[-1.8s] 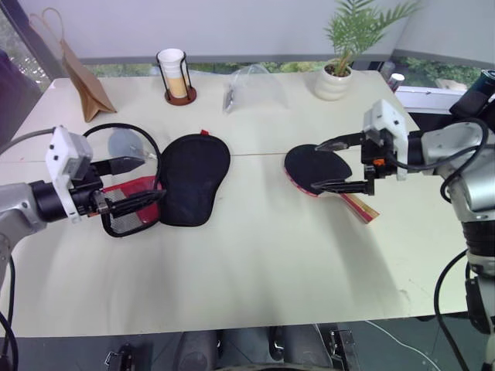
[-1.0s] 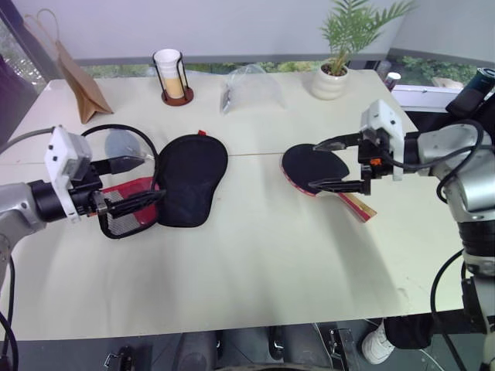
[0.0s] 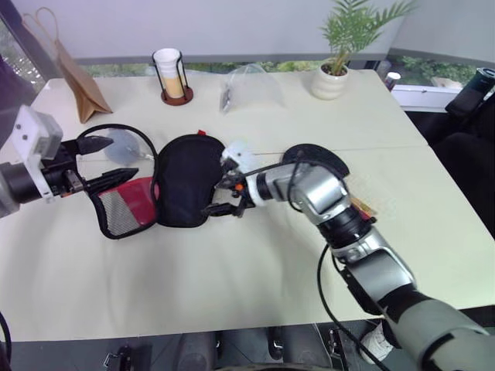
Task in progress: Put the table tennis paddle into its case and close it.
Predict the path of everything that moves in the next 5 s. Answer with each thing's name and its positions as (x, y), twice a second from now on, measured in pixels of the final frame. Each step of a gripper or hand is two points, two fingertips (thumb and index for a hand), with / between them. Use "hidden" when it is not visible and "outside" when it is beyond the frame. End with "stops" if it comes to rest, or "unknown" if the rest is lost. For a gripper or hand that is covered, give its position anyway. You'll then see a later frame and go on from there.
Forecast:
table tennis paddle: (321, 175) (313, 173) (317, 174) (321, 175) (321, 175) (321, 175) (321, 175) (321, 175) (321, 175) (320, 174) (309, 146)
black and red paddle case: (154, 179) (145, 182) (152, 183) (160, 184) (198, 210) (212, 217) stops
blue plush whale zipper charm: (122, 146) (113, 150) (121, 148) (129, 147) (157, 167) (167, 173) stops
left gripper: (114, 141)/(139, 170) (114, 144)/(141, 173) (112, 145)/(140, 174) (110, 146)/(138, 175) (119, 148)/(147, 177) (126, 151)/(152, 180) (134, 151)/(158, 180) (142, 150)/(165, 179) (149, 149)/(171, 179) (155, 147)/(176, 176) (167, 143)/(186, 172)
right gripper: (209, 184)/(200, 212) (198, 182)/(189, 207) (207, 187)/(202, 202) (216, 192)/(214, 196) (264, 208)/(262, 213) (279, 212)/(278, 216) (302, 197)/(296, 209) (328, 178)/(316, 200) (344, 184)/(330, 205) (349, 194)/(338, 206) (344, 171)/(335, 179)

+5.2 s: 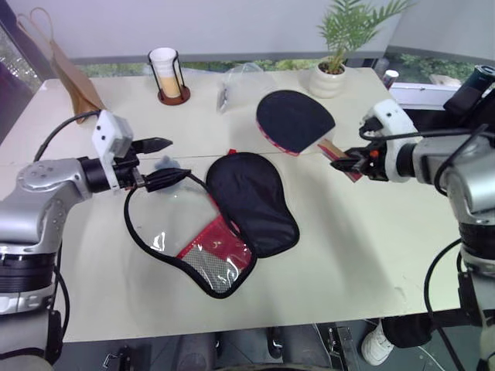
table tennis paddle: (302, 128) (262, 169) (260, 187) (256, 189) (251, 190) (253, 190) (253, 190) (253, 190) (253, 190) (253, 190) (248, 192)
left gripper: (173, 142)/(191, 171) (182, 140)/(199, 169) (186, 144)/(203, 172) (187, 148)/(202, 177) (187, 152)/(202, 181) (184, 148)/(200, 177) (184, 145)/(200, 173) (184, 144)/(200, 173) stops
right gripper: (340, 155)/(330, 164) (299, 191)/(291, 200) (300, 204)/(291, 215) (310, 192)/(298, 211) (320, 181)/(305, 208) (302, 204)/(298, 241) (311, 215)/(304, 250) (310, 220)/(307, 256) (307, 221)/(303, 250) (304, 223)/(299, 245) (298, 230)/(297, 233)

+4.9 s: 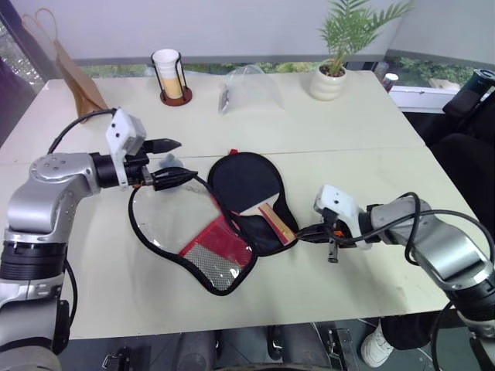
table tennis paddle: (248, 192) (248, 192) (248, 192) (248, 192) (259, 188) (261, 188) (261, 188) (260, 188) (258, 187) stops
black and red paddle case: (213, 220) (213, 220) (213, 220) (213, 220) (241, 209) (260, 194) (263, 195) (264, 197) (264, 198) stops
blue plush whale zipper charm: (169, 175) (169, 175) (169, 175) (169, 175) (183, 173) (187, 171) (186, 170) (185, 170) (187, 172) (188, 174) (189, 175)
left gripper: (182, 144)/(198, 173) (176, 151)/(191, 180) (119, 176)/(129, 209) (124, 199)/(131, 233) (193, 167)/(204, 202) (209, 152)/(220, 185) (199, 146)/(213, 177) (192, 138)/(209, 168) (190, 137)/(208, 167) stops
right gripper: (296, 233)/(295, 237) (306, 217)/(306, 220) (286, 175)/(286, 179) (292, 165)/(288, 188) (308, 155)/(300, 181) (313, 166)/(303, 190) (306, 195)/(298, 215) (301, 212)/(292, 229) (303, 209)/(291, 230) (304, 206)/(291, 231) (306, 207)/(291, 234)

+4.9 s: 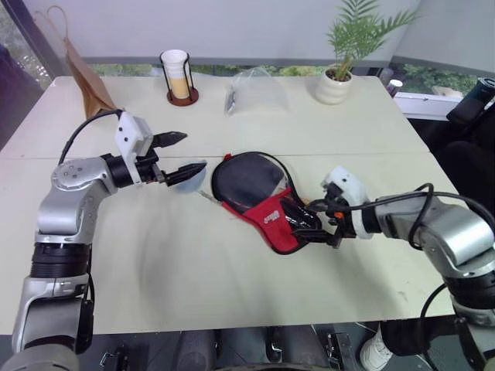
table tennis paddle: (255, 185) (256, 188) (256, 190) (254, 193) (249, 199) (245, 204) (249, 214) (253, 220) stops
black and red paddle case: (263, 200) (262, 201) (261, 202) (258, 206) (254, 212) (250, 218) (252, 229) (255, 236) stops
blue plush whale zipper charm: (189, 175) (189, 175) (188, 175) (188, 177) (187, 180) (187, 183) stops
left gripper: (187, 135)/(207, 164) (187, 136)/(207, 164) (187, 136)/(207, 165) (187, 136)/(207, 165) (187, 136)/(207, 165) (187, 136)/(207, 165) (189, 140)/(209, 169) (192, 144)/(210, 174) (189, 141)/(208, 172) (178, 148)/(194, 180) (171, 158)/(185, 190)
right gripper: (306, 206)/(291, 233) (306, 210)/(294, 239) (307, 213)/(296, 245) (304, 219)/(295, 247) (298, 229)/(292, 249) (292, 240)/(289, 251) (286, 261)/(283, 271) (282, 277)/(280, 285) (310, 244)/(295, 259) (284, 199)/(271, 226) (252, 193)/(245, 225)

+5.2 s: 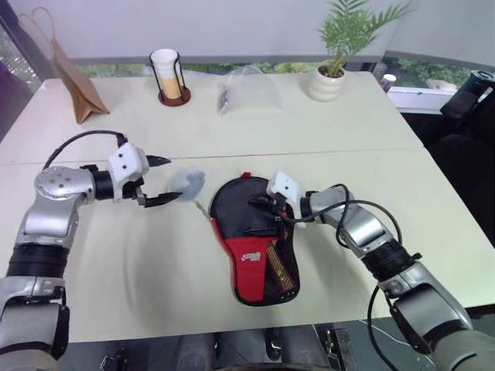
blue plush whale zipper charm: (188, 185) (186, 184) (204, 167) (224, 148) (252, 147) (277, 149) (302, 151) (299, 167) stops
left gripper: (171, 161)/(183, 193) (184, 171)/(194, 199) (203, 165)/(208, 178) (221, 153)/(224, 157) (249, 151)/(252, 156) (275, 154)/(278, 158) (300, 157)/(303, 161) (284, 141)/(295, 169) (244, 142)/(253, 170) (246, 169)/(248, 201) (263, 195)/(262, 231)
right gripper: (247, 201)/(242, 232) (242, 200)/(238, 232) (243, 201)/(239, 232) (245, 201)/(241, 233) (247, 202)/(241, 234) (249, 203)/(242, 235) (251, 205)/(243, 237) (251, 205)/(243, 237) (251, 205)/(243, 237) (282, 194)/(272, 224) (311, 142)/(294, 171)
human hand on the left: outside outside outside (445, 125)/(439, 123) (450, 133)/(442, 133) (456, 143)/(445, 145) (463, 153)/(449, 157) (472, 159)/(459, 165) (471, 158)/(459, 165) (476, 158)/(463, 164) (477, 157)/(466, 161)
human hand on the right: outside outside outside outside outside outside (487, 178)/(466, 180) (484, 186)/(469, 195) (484, 188)/(468, 197) (486, 188)/(471, 197) outside

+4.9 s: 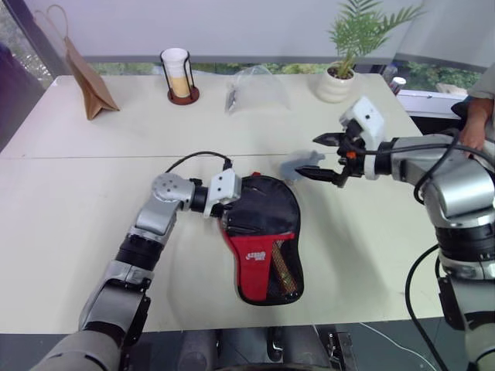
table tennis paddle: (261, 223) (260, 223) (259, 223) (258, 224) (262, 224) (262, 224) (263, 225) (264, 225) (265, 226) (267, 229) (268, 231)
black and red paddle case: (261, 238) (261, 238) (260, 238) (260, 238) (262, 239) (262, 239) (263, 239) (264, 240) (264, 241) (265, 244) (266, 247)
blue plush whale zipper charm: (300, 165) (299, 165) (297, 165) (303, 166) (318, 182) (321, 188) (328, 206) (334, 224) (333, 238) (330, 250) (334, 260)
left gripper: (263, 195)/(261, 230) (265, 198)/(264, 232) (267, 200)/(265, 233) (268, 200)/(266, 234) (268, 201)/(267, 234) (269, 201)/(267, 234) (269, 202)/(268, 235) (270, 202)/(268, 236) (270, 204)/(269, 237) (271, 207)/(270, 240) (272, 209)/(271, 242)
right gripper: (312, 141)/(295, 170) (305, 148)/(292, 174) (299, 158)/(291, 176) (302, 168)/(299, 174) (318, 184)/(315, 189) (322, 190)/(319, 195) (329, 208)/(326, 214) (336, 227)/(333, 232) (335, 240)/(332, 246) (330, 252)/(329, 258) (334, 262)/(332, 268)
human hand on the left: (477, 157)/(466, 160) (476, 157)/(463, 163) (473, 156)/(459, 162) (467, 150)/(453, 157) (466, 149)/(452, 156) (466, 151)/(453, 157) (466, 151)/(453, 157) (466, 151)/(453, 158) (468, 153)/(455, 159) (470, 154)/(457, 160) (472, 156)/(459, 162)
human hand on the right: outside outside (486, 189)/(473, 198) (479, 182)/(465, 192) (479, 180)/(466, 188) (480, 182)/(466, 190) (480, 183)/(466, 191) (480, 184)/(466, 192) (481, 185)/(466, 193) (482, 187)/(468, 195) (484, 188)/(470, 197)

